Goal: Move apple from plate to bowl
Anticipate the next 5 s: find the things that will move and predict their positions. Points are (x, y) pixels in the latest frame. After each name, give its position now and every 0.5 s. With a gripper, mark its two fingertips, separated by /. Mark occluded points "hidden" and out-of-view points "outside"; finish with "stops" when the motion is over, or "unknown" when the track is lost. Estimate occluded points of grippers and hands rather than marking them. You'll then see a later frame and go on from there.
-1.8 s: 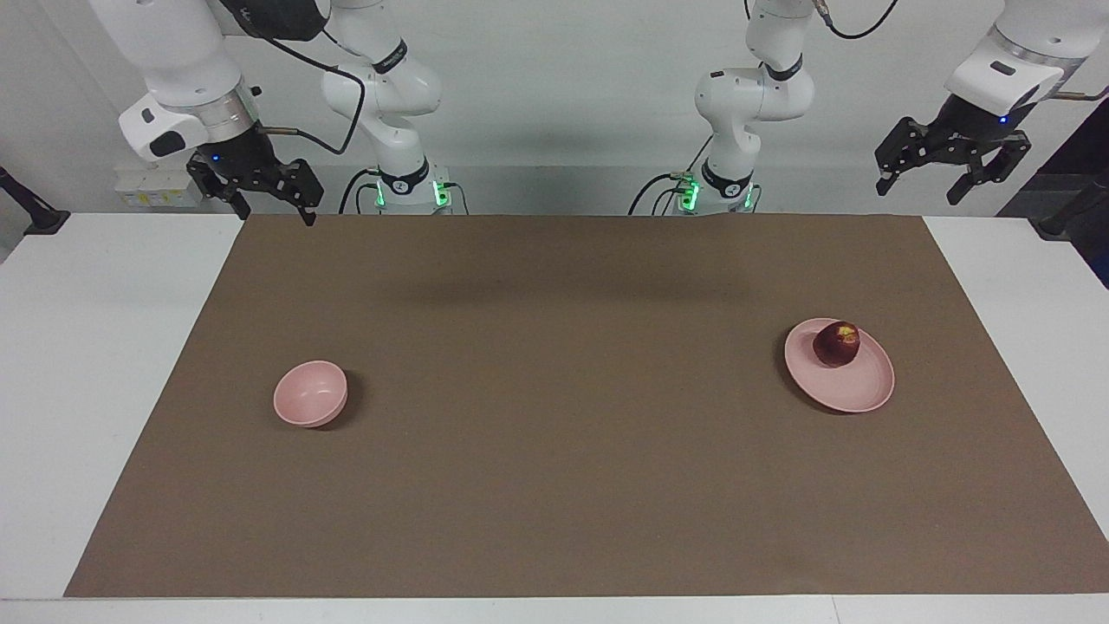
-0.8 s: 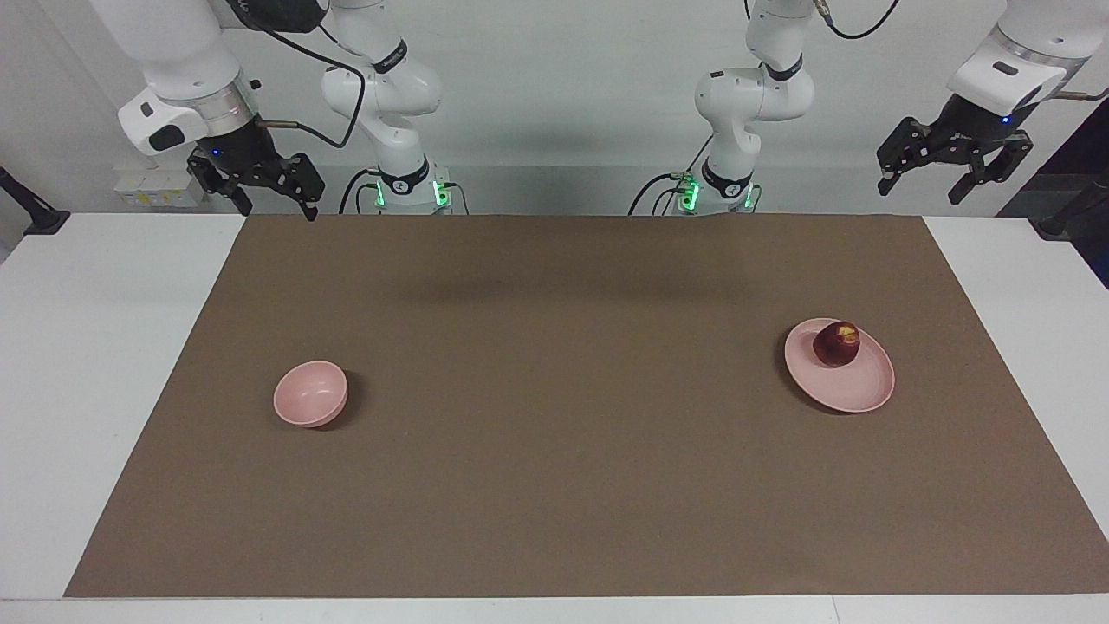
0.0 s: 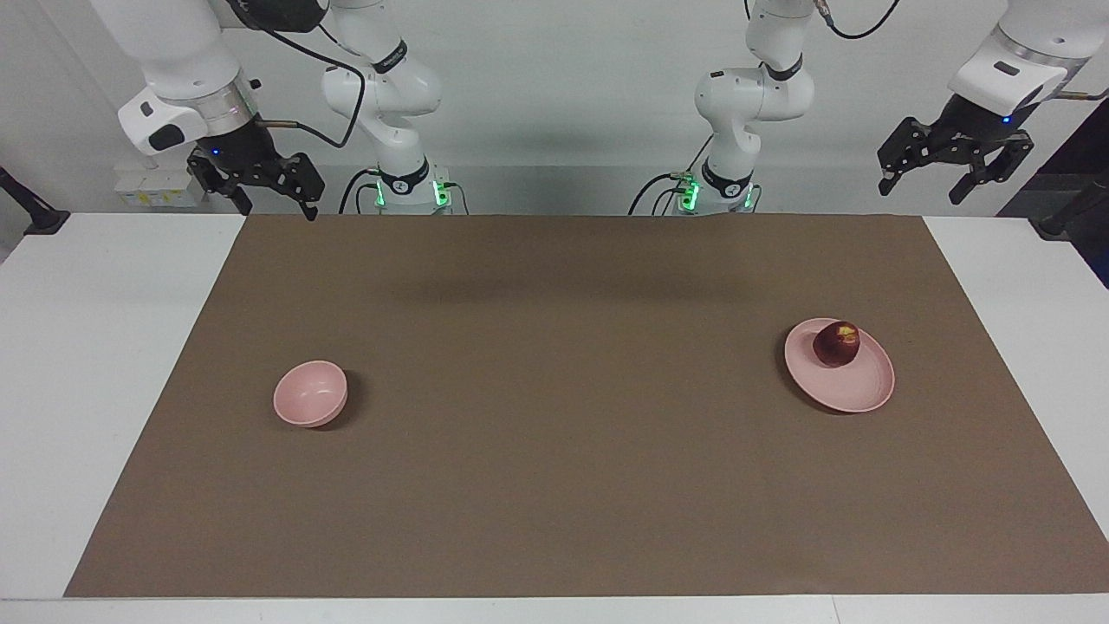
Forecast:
red apple: (837, 343) (837, 343) (837, 343) (837, 343) (837, 343) (837, 343) (839, 343) (841, 341) (834, 331) (737, 314) (659, 294)
robot's left gripper: (887, 190)/(953, 198) (886, 190)/(952, 197) (883, 210)/(947, 217) (862, 270)/(920, 275) (839, 310)/(892, 314) (822, 339)/(871, 342) (822, 342)/(867, 343) (826, 345)/(860, 346) (821, 328)/(857, 331) (728, 310)/(759, 318) (646, 283)/(670, 296)
robot's right gripper: (249, 210)/(310, 214) (248, 210)/(310, 215) (248, 210)/(310, 215) (248, 209)/(309, 215) (248, 209)/(309, 214) (251, 207)/(313, 212) (255, 203)/(315, 208) (255, 204)/(316, 208) (259, 204)/(319, 208) (284, 209)/(339, 213) (360, 224)/(404, 233)

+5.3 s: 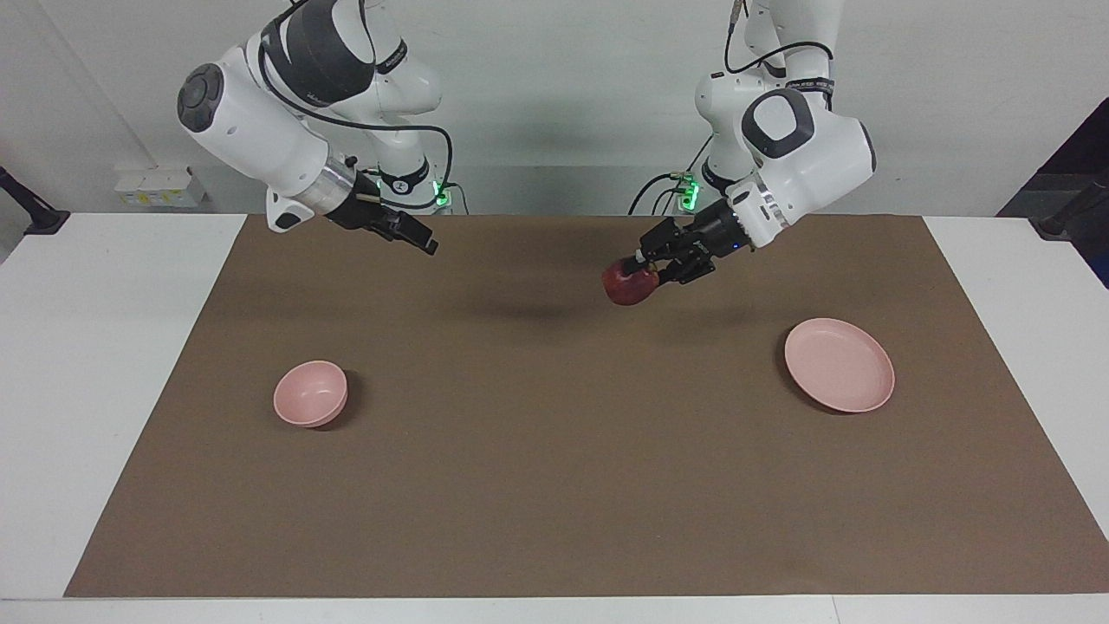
red apple: (629, 281) (607, 270) (583, 267) (570, 262) (567, 258) (567, 258) (567, 258) (567, 260) (550, 268) (504, 282) (439, 300)
robot's left gripper: (626, 271)/(646, 286) (603, 258)/(617, 275) (578, 253)/(592, 271) (567, 249)/(582, 268) (563, 249)/(579, 267) (562, 249)/(578, 267) (563, 241)/(585, 267) (571, 248)/(596, 273) (624, 268)/(655, 289) (688, 291)/(734, 305) (794, 299)/(849, 309)
robot's right gripper: (394, 235)/(433, 247) (465, 251)/(488, 277) (526, 256)/(540, 288) (547, 255)/(557, 290) (559, 249)/(569, 285) (562, 253)/(570, 284) (563, 253)/(570, 284) (562, 253)/(570, 285) (545, 260)/(554, 292) (496, 275)/(512, 303) (427, 294)/(450, 319)

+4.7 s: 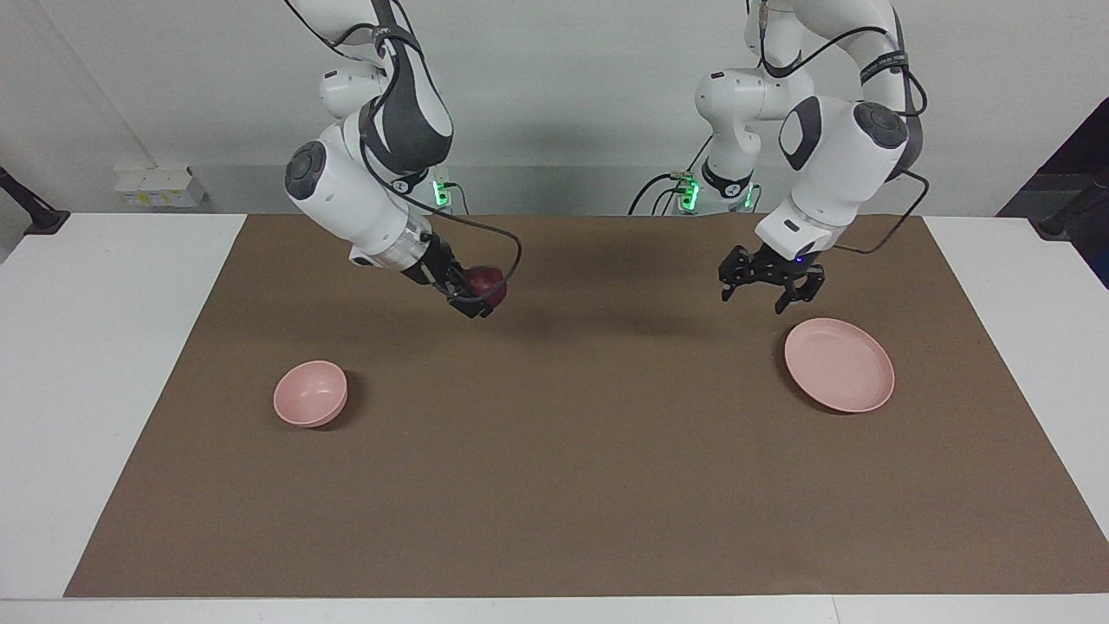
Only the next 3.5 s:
red apple: (483, 288) (414, 306) (360, 339) (306, 372) (301, 389) (305, 402) stops
robot's left gripper: (728, 300)/(777, 311) (821, 275)/(881, 285) (860, 197)/(927, 208) (862, 198)/(929, 209) (865, 197)/(931, 206) (860, 210)/(923, 215) stops
robot's right gripper: (468, 284)/(485, 311) (398, 302)/(423, 325) (299, 327)/(335, 341) (281, 373)/(319, 383) (281, 390)/(319, 401) (270, 389)/(317, 402) (263, 344)/(317, 351) (256, 245)/(314, 252)

